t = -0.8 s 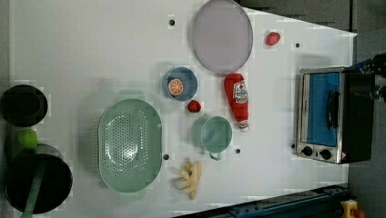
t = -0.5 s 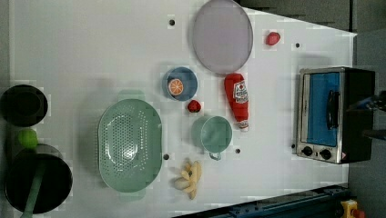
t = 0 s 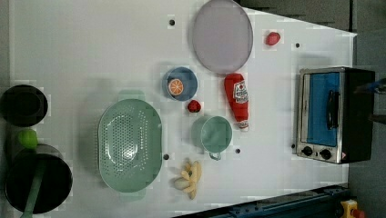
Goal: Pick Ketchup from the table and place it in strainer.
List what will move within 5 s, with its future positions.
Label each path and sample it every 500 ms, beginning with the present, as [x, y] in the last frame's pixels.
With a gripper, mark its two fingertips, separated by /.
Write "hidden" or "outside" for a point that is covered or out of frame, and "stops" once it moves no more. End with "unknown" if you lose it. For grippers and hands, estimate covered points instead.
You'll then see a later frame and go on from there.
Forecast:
red plush ketchup bottle: [238, 99] [238, 99] [238, 99] [238, 99] [239, 98] [239, 96] [239, 95] [245, 101] [263, 99] [250, 106] [180, 129]
black robot gripper: [354, 90]/[369, 118] [304, 93]/[322, 108] [266, 94]/[287, 99] [245, 100]/[266, 99] [228, 113]/[248, 111] [228, 111]/[244, 109] [230, 108]/[239, 108] [243, 112]/[251, 112] [261, 113]/[270, 113] [246, 121]/[256, 121] [173, 143]/[183, 144]

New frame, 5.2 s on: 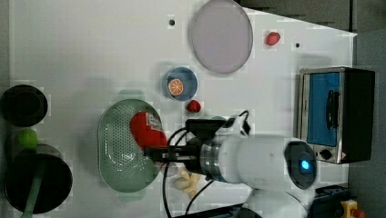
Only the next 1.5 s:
red plush ketchup bottle: [152, 139] [131, 158] stops
black robot gripper: [144, 152]/[154, 153] [129, 146]/[145, 146] [163, 135]/[184, 139] [251, 104]/[277, 124]

